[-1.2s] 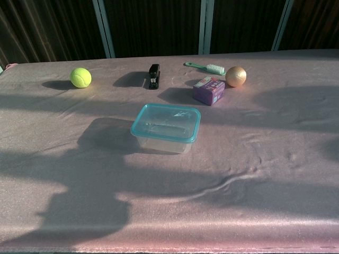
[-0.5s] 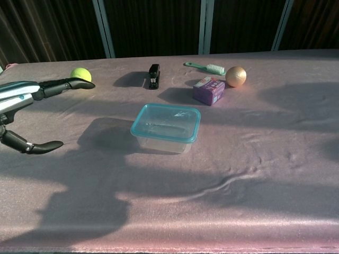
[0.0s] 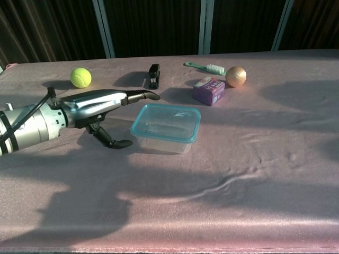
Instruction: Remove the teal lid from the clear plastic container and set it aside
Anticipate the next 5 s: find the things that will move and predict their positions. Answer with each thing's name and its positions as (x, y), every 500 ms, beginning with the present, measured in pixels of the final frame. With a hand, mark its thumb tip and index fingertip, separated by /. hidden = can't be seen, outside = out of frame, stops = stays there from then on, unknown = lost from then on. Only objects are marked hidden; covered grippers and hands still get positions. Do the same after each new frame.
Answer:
teal lid: (167, 122) (167, 122) (168, 122) (171, 121) (177, 123) (192, 130) (203, 138) (203, 139) (200, 139) (199, 140) (198, 140)
clear plastic container: (166, 131) (166, 131) (168, 130) (170, 129) (176, 131) (190, 138) (202, 146) (202, 147) (199, 147) stops
left robot hand: (132, 143)/(159, 98) (149, 141)/(175, 100) (154, 141)/(179, 102) (158, 142)/(181, 103) (165, 144)/(186, 103) (179, 153)/(202, 108) (190, 160)/(214, 113) (190, 162)/(215, 114) (186, 161)/(210, 114) (186, 162)/(208, 114) (184, 162)/(206, 114)
right robot hand: outside outside outside outside outside outside (282, 154)/(257, 122) (252, 162)/(236, 142) (237, 168)/(224, 151) (230, 166)/(222, 151) (226, 167)/(218, 153)

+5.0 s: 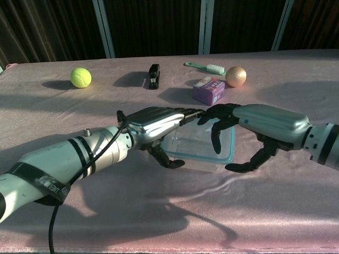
teal lid: (198, 140) (197, 139) (196, 136) (191, 131) (188, 130) (186, 128) (189, 120) (206, 104) (252, 95) (266, 118) (264, 130)
clear plastic container: (197, 148) (196, 147) (194, 146) (191, 143) (188, 142) (186, 142) (187, 141) (188, 143) (182, 148) stops
left robot hand: (184, 162)/(206, 114) (184, 163)/(206, 114) (183, 164)/(205, 115) (180, 162)/(206, 118) (178, 160)/(205, 115) (176, 159)/(203, 110) (170, 150)/(194, 99) (149, 131)/(171, 80) (105, 127)/(126, 76) (57, 134)/(74, 84) (33, 137)/(50, 87)
right robot hand: (226, 167)/(218, 153) (226, 163)/(218, 148) (224, 154)/(217, 139) (221, 139)/(217, 126) (219, 131)/(216, 123) (217, 125)/(216, 120) (219, 117)/(219, 112) (237, 101)/(236, 96) (281, 93)/(280, 87) (302, 128)/(286, 103) (313, 157)/(274, 101)

